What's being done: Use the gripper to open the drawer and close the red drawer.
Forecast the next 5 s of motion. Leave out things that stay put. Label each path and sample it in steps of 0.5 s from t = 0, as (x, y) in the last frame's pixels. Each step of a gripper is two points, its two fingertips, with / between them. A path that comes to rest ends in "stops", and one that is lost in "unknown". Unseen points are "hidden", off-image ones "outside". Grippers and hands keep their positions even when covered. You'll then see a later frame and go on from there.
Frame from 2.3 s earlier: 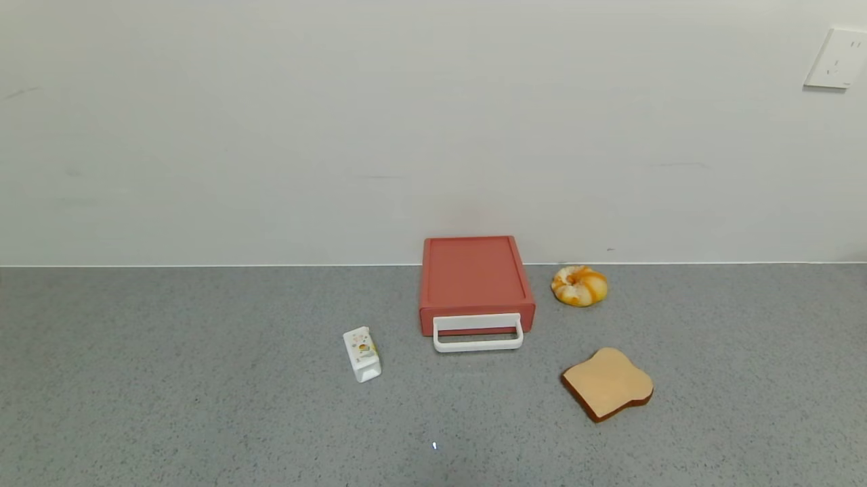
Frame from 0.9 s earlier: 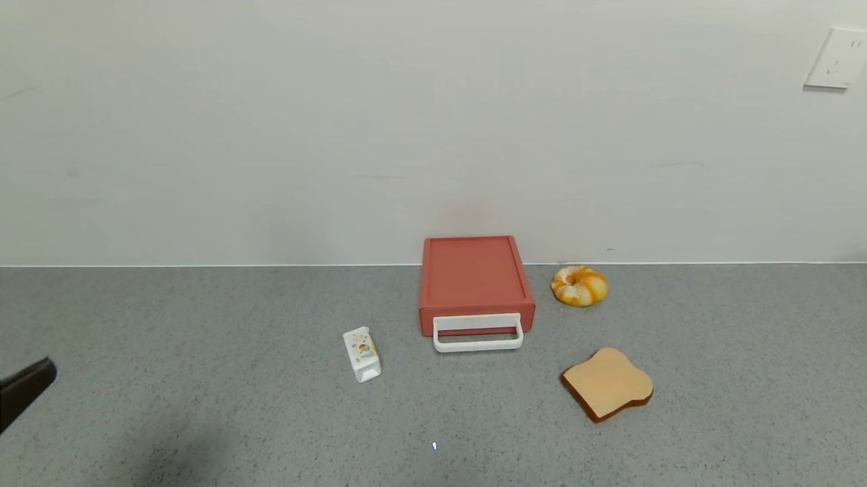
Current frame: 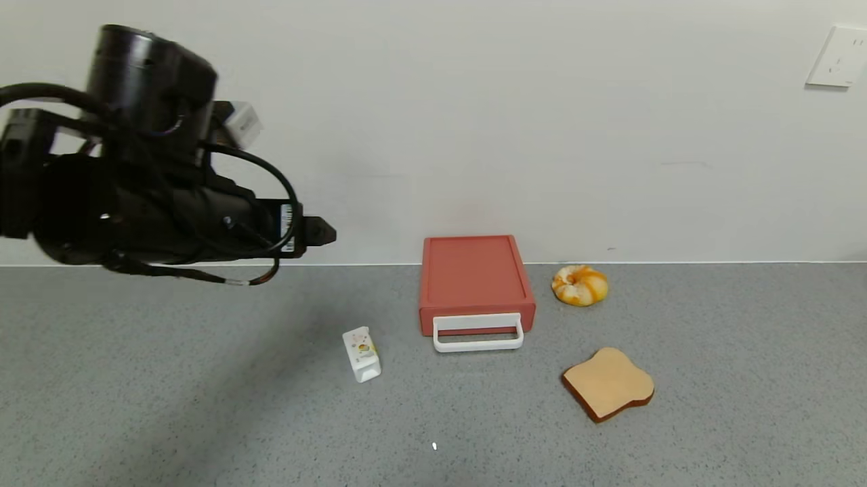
robot's left gripper: (262, 238)/(341, 239) (369, 273)/(439, 272) (416, 312)/(483, 310) (438, 326)/(501, 323) (448, 327)/(507, 323) (449, 331)/(508, 332) (447, 331)/(505, 331) (447, 336)/(503, 336) (446, 340)/(502, 340) (445, 347)/(501, 349) (442, 361)/(501, 361)

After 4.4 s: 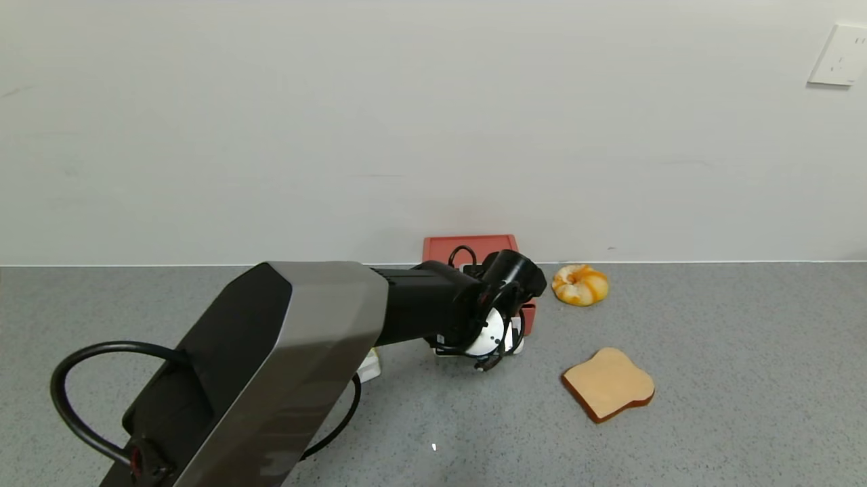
red drawer with white handle: (477, 296) (477, 302) (478, 310) (479, 318) (480, 326) (481, 339) (483, 349) (485, 357) (486, 370) (488, 378) (489, 380)
robot's left gripper: (445, 345)/(502, 347) (443, 359)/(502, 359) (441, 371)/(502, 369) (443, 381)/(505, 379) (442, 395)/(505, 392) (442, 410)/(508, 407) (445, 425)/(514, 423) (445, 435)/(514, 432) (447, 448)/(519, 447) (448, 459)/(522, 459) (446, 460)/(520, 459)

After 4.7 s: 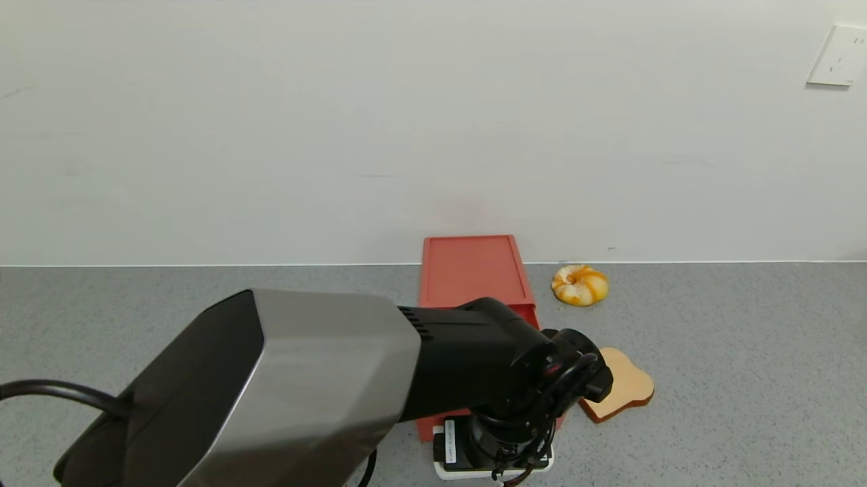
robot's left gripper: (448, 460)/(522, 459) (443, 459)/(517, 458) (438, 439)/(517, 437) (403, 397)/(489, 403) (372, 335)/(449, 334) (348, 302)/(416, 298) (341, 284)/(403, 282) (339, 283)/(401, 281) (340, 284)/(403, 282) (352, 312)/(428, 311) (383, 359)/(470, 352)

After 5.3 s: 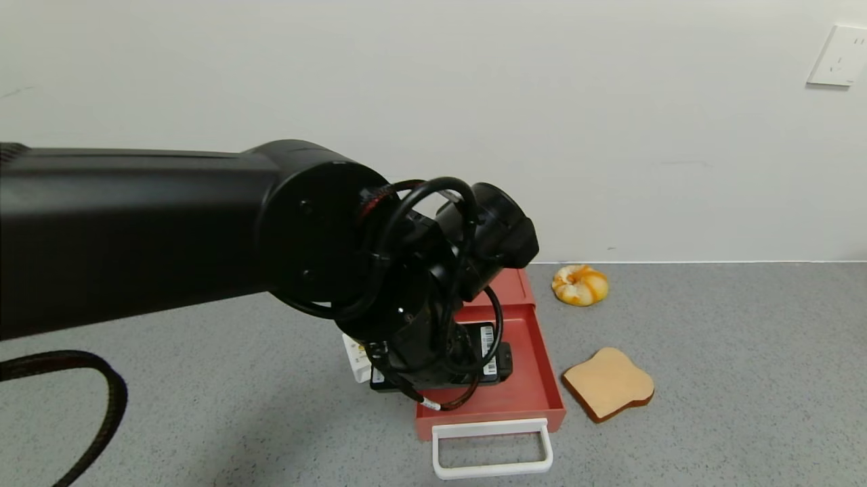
red drawer with white handle: (488, 379) (488, 379) (488, 379) (488, 379) (488, 379) (488, 379) (486, 376) (484, 366) (482, 352) (480, 338) (479, 325)
robot's left gripper: (411, 388)/(498, 384) (433, 434)/(523, 438) (451, 458)/(537, 457) (452, 465)/(534, 463) (453, 450)/(531, 444) (451, 448)/(527, 441) (447, 438)/(522, 431) (441, 421)/(513, 417) (439, 398)/(507, 395) (440, 381)/(506, 379) (439, 362)/(502, 360)

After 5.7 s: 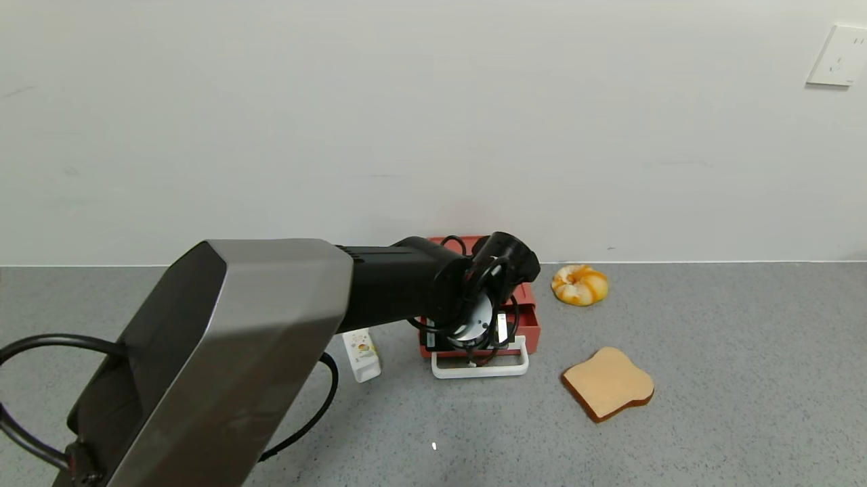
red drawer with white handle: (478, 310) (477, 302) (477, 295) stops
robot's left gripper: (436, 343)/(496, 342) (435, 333)/(494, 333) (434, 320)/(491, 320) (434, 315)/(490, 316) (433, 315)/(489, 315) (418, 320)/(478, 324) (381, 296)/(454, 301) (297, 268)/(386, 269) (136, 281)/(222, 291) outside outside

